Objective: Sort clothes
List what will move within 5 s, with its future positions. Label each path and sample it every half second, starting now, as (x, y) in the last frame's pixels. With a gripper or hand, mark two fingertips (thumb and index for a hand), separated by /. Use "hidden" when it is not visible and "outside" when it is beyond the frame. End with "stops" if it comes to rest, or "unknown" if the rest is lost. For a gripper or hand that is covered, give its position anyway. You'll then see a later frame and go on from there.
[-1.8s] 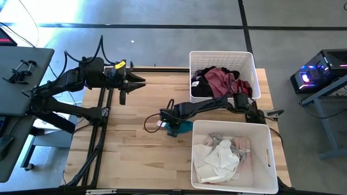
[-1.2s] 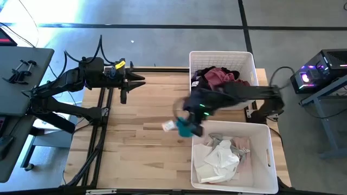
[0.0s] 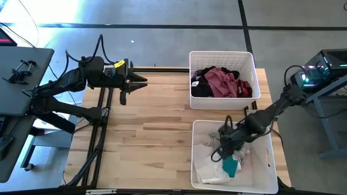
teal sock: (230, 165) (230, 165) (229, 169) (229, 170) (229, 170) (229, 170) (229, 170) (229, 170) (228, 173) (227, 176) (225, 176)
white bin of light clothes: (233, 157) (233, 157) (232, 160) (232, 161) (232, 161) (232, 161) (232, 161) (232, 161) (231, 163) (229, 165) (228, 165)
robot's left gripper: (147, 81)/(147, 84) (154, 82)/(154, 86) (154, 82)/(153, 85) (151, 80)/(151, 84) (143, 68)/(144, 71) (147, 63)/(148, 65) (147, 63)/(148, 65) (147, 63)/(148, 65) (147, 63)/(148, 65) (147, 63)/(148, 65) (151, 66)/(152, 68)
robot's right gripper: (226, 155)/(230, 152) (200, 113)/(204, 111) (203, 124)/(207, 121) (213, 112)/(215, 109) (231, 101)/(230, 101) (220, 106)/(220, 106) (220, 100)/(220, 100) (216, 101)/(216, 101) (215, 111)/(215, 111) (216, 120)/(216, 120) (214, 118)/(214, 118)

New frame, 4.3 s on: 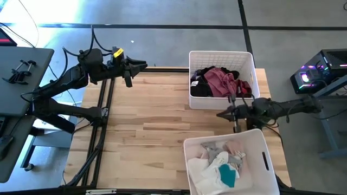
teal sock: (227, 175) (226, 176) (224, 176) (223, 176) (223, 176) (223, 176) (223, 176) (223, 176) (225, 172) (228, 166) (229, 166)
white bin of light clothes: (230, 165) (228, 165) (227, 165) (226, 165) (226, 165) (226, 165) (226, 165) (226, 165) (229, 162) (233, 158) (233, 158)
robot's left gripper: (147, 63)/(148, 65) (147, 63)/(148, 65) (155, 69)/(156, 70) (149, 114)/(149, 114) (157, 144)/(157, 144) (171, 151)/(171, 151) (179, 140)/(179, 140) (156, 148)/(156, 148) (180, 148)/(180, 148) (192, 136)/(192, 136) (187, 128)/(187, 128)
robot's right gripper: (216, 116)/(216, 116) (214, 121)/(214, 121) (213, 116)/(213, 116) (213, 110)/(213, 110) (213, 109)/(213, 109) (213, 110)/(213, 110) (218, 99)/(218, 99) (230, 82)/(230, 82) (223, 82)/(223, 82) (223, 83)/(223, 83) (232, 97)/(232, 97)

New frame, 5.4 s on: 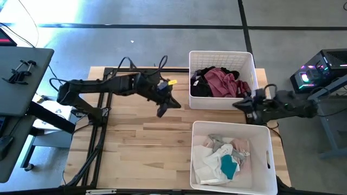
teal sock: (229, 166) (229, 166) (229, 164) (229, 165) (229, 166) (228, 169) (226, 173) stops
white bin of light clothes: (233, 158) (233, 158) (233, 156) (233, 157) (233, 158) (232, 161) (230, 164) stops
robot's left gripper: (180, 108)/(180, 108) (183, 110)/(183, 110) (182, 116)/(182, 116) (187, 121)/(187, 121) (192, 123)/(192, 123) (194, 122)/(194, 122) (192, 115)/(192, 115) (187, 108)/(187, 108) (169, 118)/(169, 118) (169, 142)/(169, 142) (190, 143)/(190, 143)
robot's right gripper: (233, 104)/(233, 104) (220, 112)/(220, 112) (220, 109)/(220, 109) (222, 107)/(222, 107) (221, 105)/(221, 105) (217, 111)/(217, 111) (218, 112)/(218, 112) (216, 117)/(216, 117) stops

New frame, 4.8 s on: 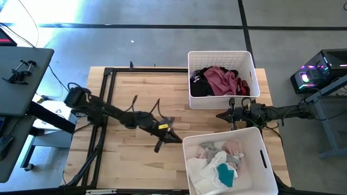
robot's left gripper: (182, 143)/(182, 143) (190, 140)/(190, 140) (176, 125)/(176, 125) (152, 111)/(152, 111) (142, 111)/(142, 111) (141, 114)/(141, 114) (141, 115)/(141, 115) (136, 113)/(136, 113) stops

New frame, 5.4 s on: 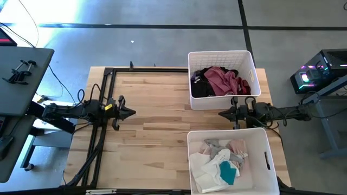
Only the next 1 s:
human hand: outside (1, 175)/(5, 169) (1, 154)/(4, 148)

